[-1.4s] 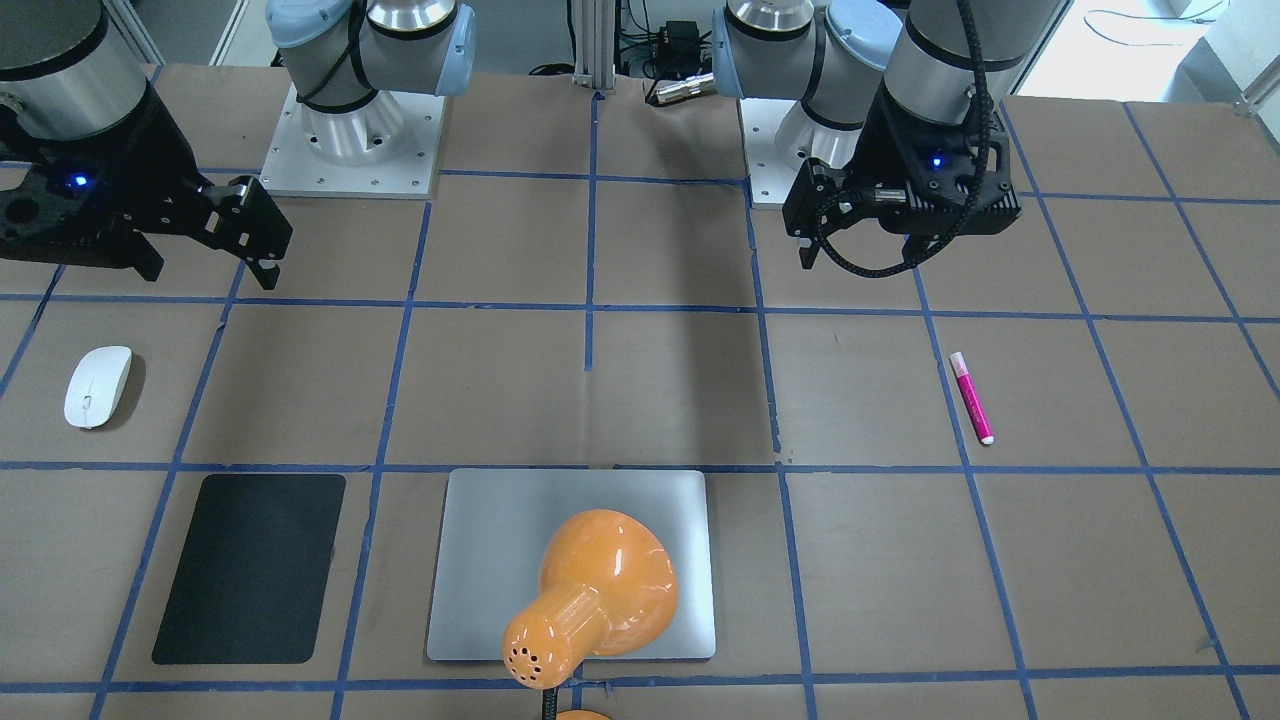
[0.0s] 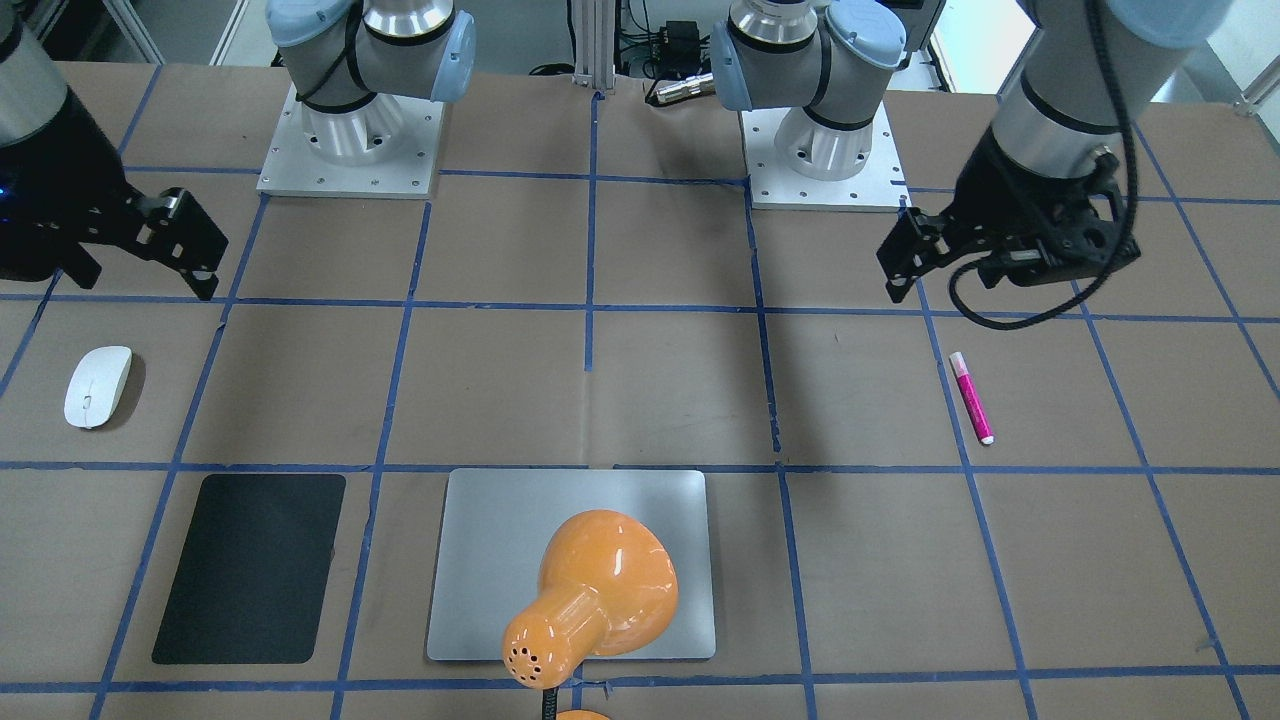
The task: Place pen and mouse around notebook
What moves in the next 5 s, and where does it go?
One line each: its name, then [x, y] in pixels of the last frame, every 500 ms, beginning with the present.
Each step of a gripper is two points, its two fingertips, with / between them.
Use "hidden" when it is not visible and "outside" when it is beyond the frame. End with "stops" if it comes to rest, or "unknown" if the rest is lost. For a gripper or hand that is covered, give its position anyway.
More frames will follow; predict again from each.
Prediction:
white computer mouse: [98, 386] [98, 386] [98, 386] [98, 386] [98, 386] [98, 386] [98, 386] [98, 386] [122, 453] [151, 509] [188, 531]
pink pen with white cap: [972, 398] [972, 398] [972, 398] [972, 398] [972, 398] [972, 398] [972, 398] [972, 398] [975, 390] [942, 381] [824, 370]
robot's left gripper: [959, 279]/[872, 289] [1043, 321]/[971, 336] [1043, 381]/[978, 393] [1027, 379]/[968, 400] [1013, 381]/[956, 400] [1005, 386]/[947, 401] [996, 389]/[945, 402] [982, 394]/[957, 400] [977, 395]/[966, 398] [967, 377]/[957, 380] [851, 351]/[841, 357]
robot's right gripper: [212, 290]/[103, 280] [61, 302]/outside [10, 349]/outside [121, 359]/[50, 353] [144, 370]/[77, 365] [136, 379]/[68, 373] [131, 387]/[75, 382] [128, 387]/[82, 383] [134, 426]/[79, 425] [202, 515]/[145, 517] [255, 554]/[201, 554]

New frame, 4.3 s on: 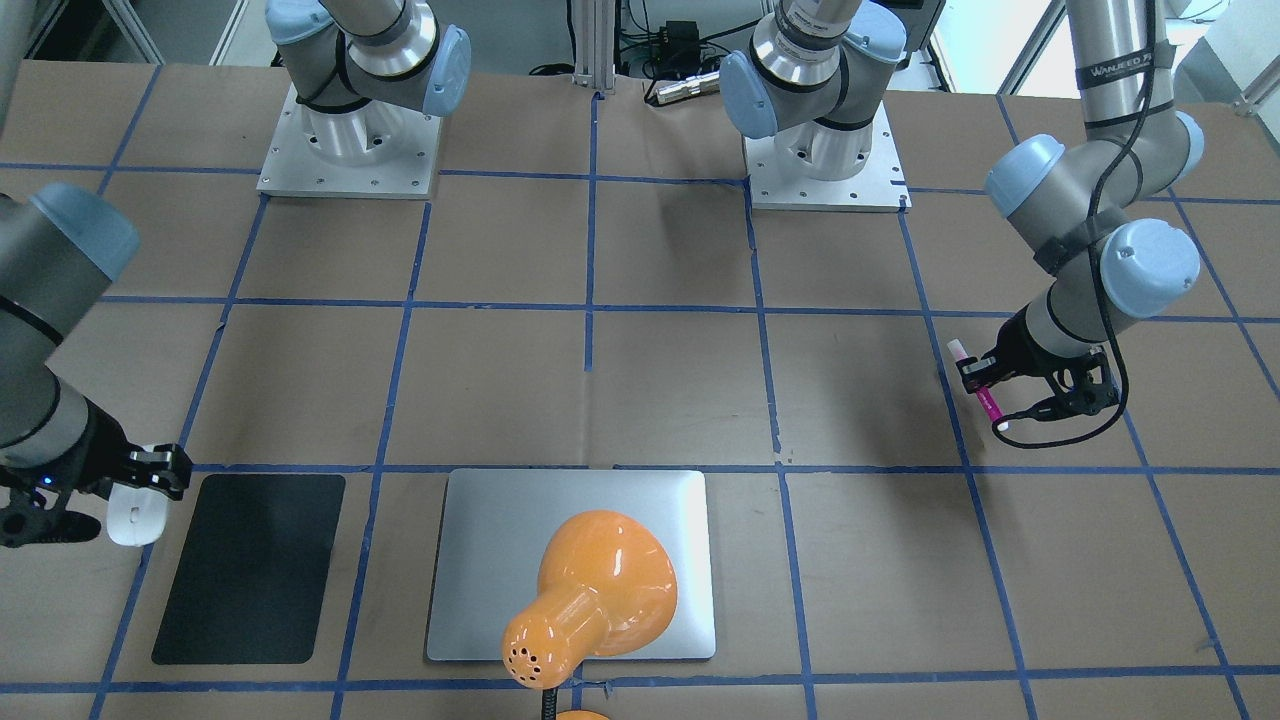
white computer mouse: [140, 502] [177, 524] [214, 546] [241, 563] stops
pink pen with white cap: [978, 384] [860, 373] [742, 362] [645, 355] [605, 360] [589, 371] [578, 378] stops
robot's left gripper: [979, 387]/[968, 389] [897, 358]/[887, 364] [746, 343]/[738, 351] [649, 355]/[644, 365] [601, 353]/[597, 363] [587, 365]/[584, 376] [582, 376]/[579, 388] [605, 359]/[586, 412] [720, 358]/[684, 410] [879, 297]/[817, 335] [901, 252]/[815, 270]
robot's right gripper: [179, 490]/[121, 492] [247, 549]/[192, 551] [270, 558]/[217, 556] [275, 558]/[217, 555] [266, 535]/[184, 531] [219, 401]/[122, 394] [204, 275]/[98, 266] [291, 280]/[187, 268] [342, 303]/[237, 291] stops

